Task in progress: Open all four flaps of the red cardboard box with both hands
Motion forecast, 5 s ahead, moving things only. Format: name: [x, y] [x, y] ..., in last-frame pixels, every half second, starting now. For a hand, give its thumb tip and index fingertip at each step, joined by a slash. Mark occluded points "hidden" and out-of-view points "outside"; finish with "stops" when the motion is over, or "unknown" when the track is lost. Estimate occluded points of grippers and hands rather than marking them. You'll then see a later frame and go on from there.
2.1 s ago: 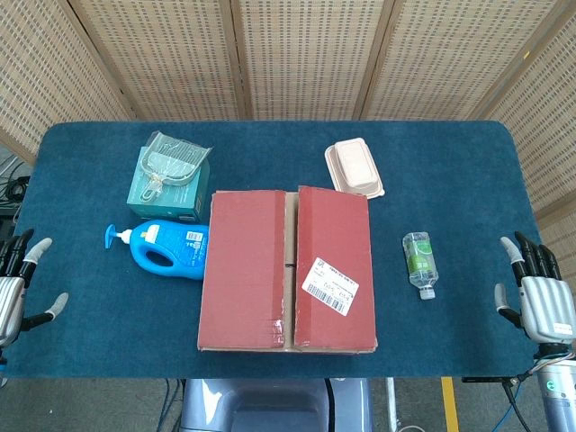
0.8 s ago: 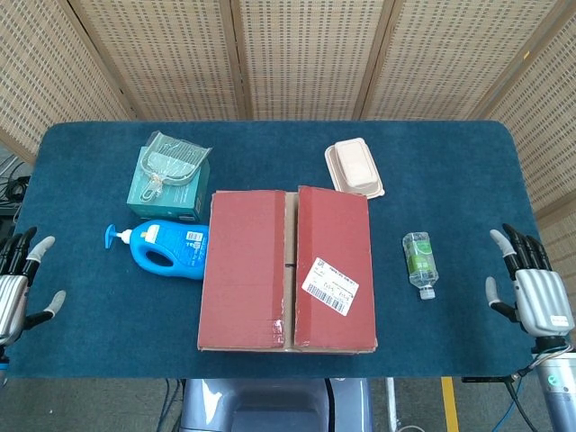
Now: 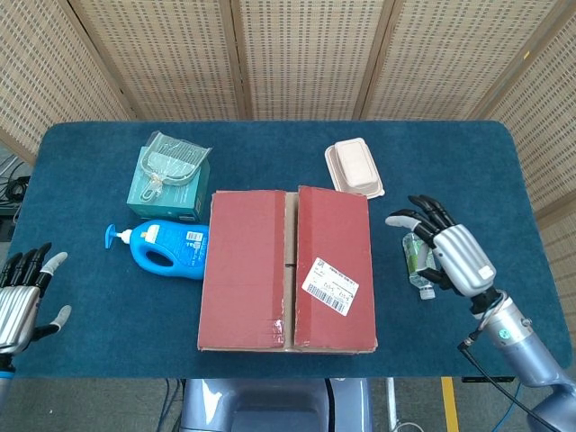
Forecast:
red cardboard box: [288, 272] [288, 272] [288, 272] [288, 272] [288, 272] [288, 272] [288, 272] [288, 272] [289, 272] [294, 271] [300, 270]
left robot hand: [69, 307]/[66, 254] [76, 311]/[76, 258] [82, 310]/[80, 258] [85, 309]/[85, 257] [86, 310]/[85, 258] [86, 309]/[85, 257] [86, 307]/[85, 255] [86, 306]/[84, 254] stops
right robot hand: [425, 245]/[387, 220] [361, 254]/[322, 242] [317, 265]/[278, 257] [305, 268]/[271, 261] [309, 265]/[281, 261] [313, 262]/[289, 262] [321, 257]/[297, 256] [340, 248]/[315, 245] [367, 234]/[341, 229] [394, 224]/[368, 217] [416, 219]/[388, 211]

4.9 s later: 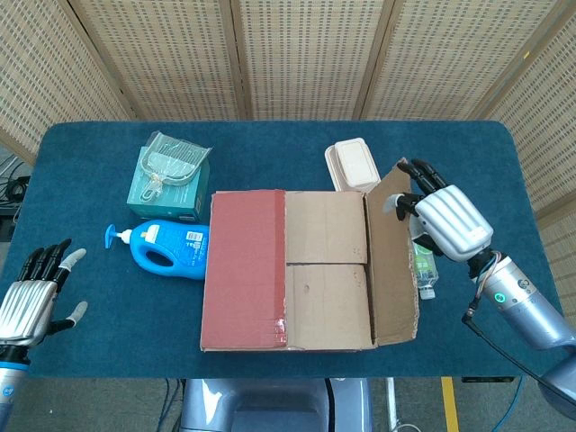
left robot hand: [85, 302]/[85, 250] [87, 301]/[86, 249] [99, 289]/[107, 235] [122, 271]/[152, 225] [174, 261]/[219, 230] [238, 266]/[280, 250] [276, 271]/[310, 263] [285, 272]/[305, 273] [278, 267]/[291, 270] [267, 259]/[279, 263] [245, 251]/[259, 255]
right robot hand: [413, 220]/[385, 212] [428, 214]/[400, 207] [450, 220]/[423, 191] [467, 235]/[446, 194] [472, 249]/[455, 207] [475, 253]/[459, 211] [483, 252]/[467, 210] [489, 251]/[472, 208] [488, 249]/[472, 207] [488, 245]/[472, 204] [494, 242]/[478, 201]

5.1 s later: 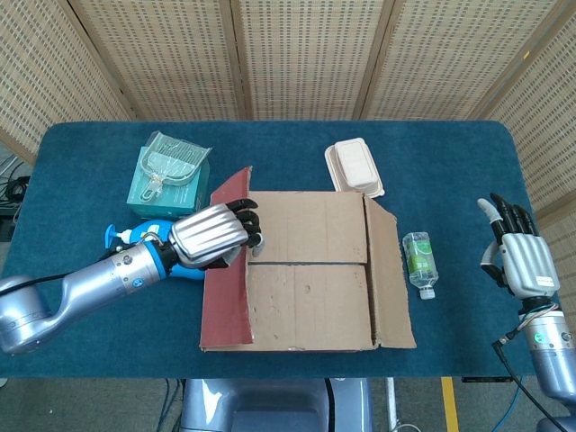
red cardboard box: [301, 272] [294, 271] [283, 271] stops
left robot hand: [240, 249]/[255, 254] [190, 246]/[211, 247] [153, 246]/[174, 245] [154, 246]/[177, 226] [188, 248]/[217, 197] [219, 254]/[248, 196] [239, 266]/[268, 210] [247, 268]/[275, 210] [245, 259]/[270, 194] [237, 238]/[257, 170] [226, 202]/[242, 128]

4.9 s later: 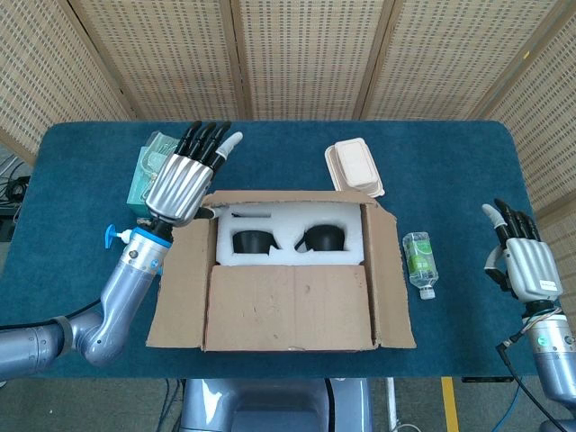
red cardboard box: [284, 273] [285, 261] [285, 253] [285, 269] stops
left robot hand: [226, 210]/[241, 135] [225, 171]/[243, 101] [225, 166]/[243, 99] [241, 184]/[245, 126] [242, 214]/[243, 199] [250, 251]/[247, 240] [254, 269]/[249, 256] [254, 280]/[249, 265] [253, 278]/[251, 267] [251, 291]/[256, 282] [247, 329]/[258, 318]

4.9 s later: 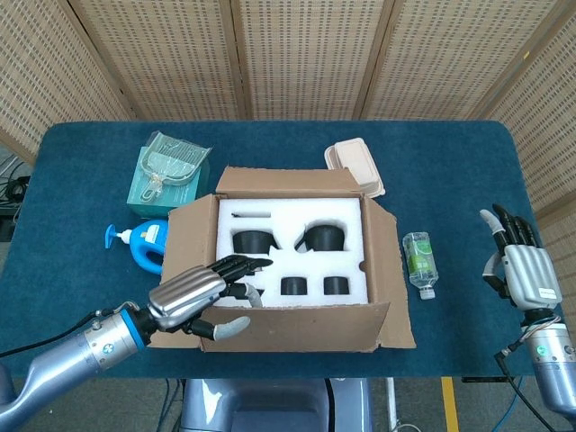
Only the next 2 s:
red cardboard box: [285, 266] [285, 271] [286, 296] [286, 292] [286, 291]
left robot hand: [248, 320]/[258, 308] [241, 367]/[256, 357] [228, 374]/[247, 363] [200, 334]/[218, 304] [121, 279]/[129, 236]
right robot hand: [498, 253]/[481, 212] [498, 253]/[481, 211] [500, 252]/[483, 211] [504, 256]/[489, 213] [508, 259]/[494, 219]

